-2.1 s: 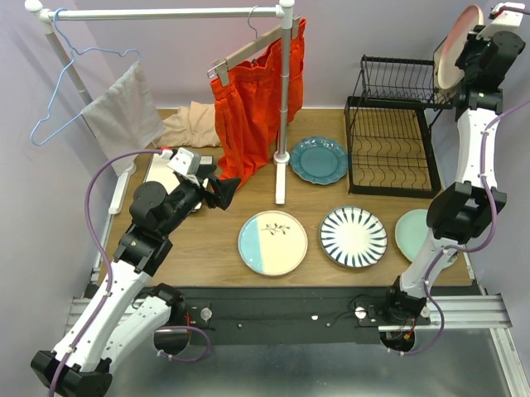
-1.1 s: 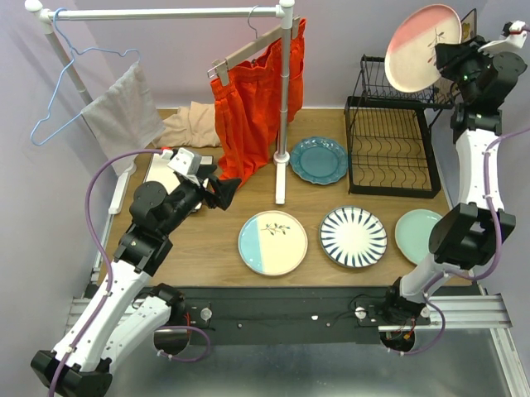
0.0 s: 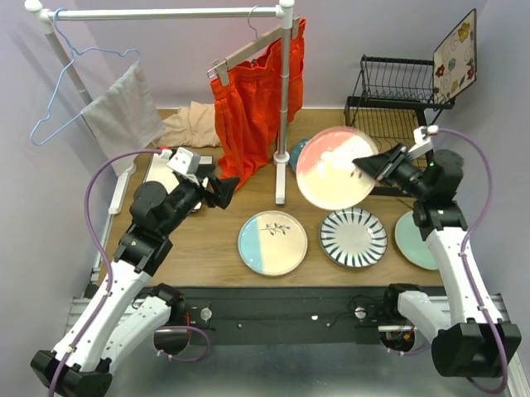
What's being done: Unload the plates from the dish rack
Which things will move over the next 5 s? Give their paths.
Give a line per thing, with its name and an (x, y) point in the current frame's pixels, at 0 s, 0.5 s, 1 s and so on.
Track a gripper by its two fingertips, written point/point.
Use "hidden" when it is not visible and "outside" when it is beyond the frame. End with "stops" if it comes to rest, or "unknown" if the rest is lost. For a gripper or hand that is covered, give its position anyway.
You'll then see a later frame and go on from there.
pink and cream round plate: (338, 168) (294, 216) (280, 232) (275, 239) stops
robot's right gripper: (355, 160)/(356, 161) (303, 208)/(304, 208) (287, 222)/(288, 223) (285, 225)/(286, 226) (286, 229)/(287, 229) (284, 227)/(289, 229) (286, 223)/(294, 225) (291, 222)/(300, 223) (298, 221)/(305, 222) (302, 221)/(303, 221) (299, 209)/(307, 210)

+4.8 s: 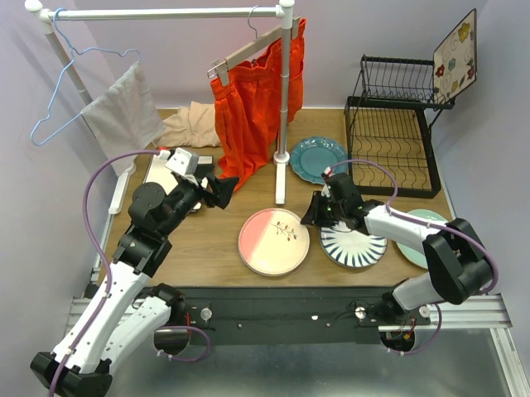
robot's right gripper: (302, 221)/(305, 222) (294, 164)/(316, 167) (344, 97)/(377, 103) (455, 75)/(488, 91) (476, 79)/(503, 96) (470, 56)/(493, 69) (464, 65)/(480, 72) (458, 61)/(472, 65) (464, 67)/(472, 69) (471, 65)/(471, 65) (471, 64)/(471, 64)

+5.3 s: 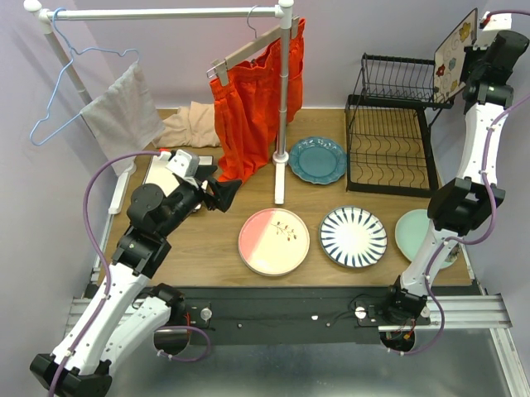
square floral plate: (455, 56) (455, 56) (455, 56) (459, 46) (452, 33) (424, 62) (392, 102) (363, 139) (329, 174) (269, 215) (214, 240)
robot's left gripper: (217, 166)/(240, 179) (218, 166)/(241, 179) (218, 166)/(241, 179) (218, 166)/(241, 179) (218, 166)/(242, 179) (218, 166)/(241, 179) (214, 165)/(238, 177) (215, 165)/(239, 177) (195, 142)/(223, 154) (187, 144)/(215, 157) (177, 152)/(206, 166)
robot's right gripper: (471, 63)/(471, 63) (470, 63)/(470, 63) (470, 63)/(470, 63) (475, 48)/(475, 48) (474, 39)/(474, 39) (470, 39)/(470, 39) (437, 89)/(437, 89) (388, 158)/(388, 158) (367, 177)/(367, 177) (293, 206)/(293, 206) (235, 219)/(235, 219)

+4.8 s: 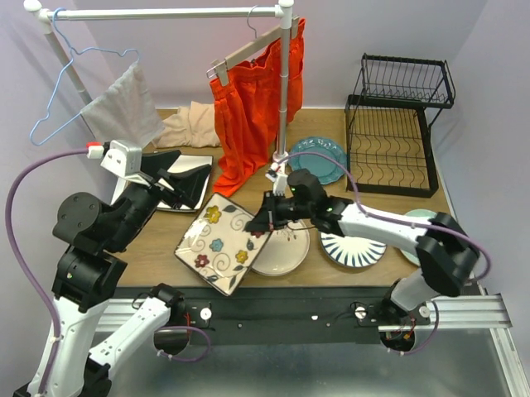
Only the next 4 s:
square floral plate: (224, 244) (195, 233) (193, 253) (193, 257) stops
robot's left gripper: (181, 149)/(210, 163) (175, 155)/(204, 170) (175, 157)/(204, 171) (175, 157)/(204, 171) (176, 157)/(205, 172) (176, 156)/(205, 172) (179, 157)/(207, 170) (191, 156)/(218, 169) (216, 164)/(239, 177)
robot's right gripper: (248, 227)/(248, 227) (217, 215)/(217, 215) (212, 233)/(212, 233) (211, 238)/(211, 238) (213, 229)/(215, 228) (216, 220)/(217, 220) (217, 207)/(219, 206) (253, 202)/(272, 193) (328, 176)/(350, 182)

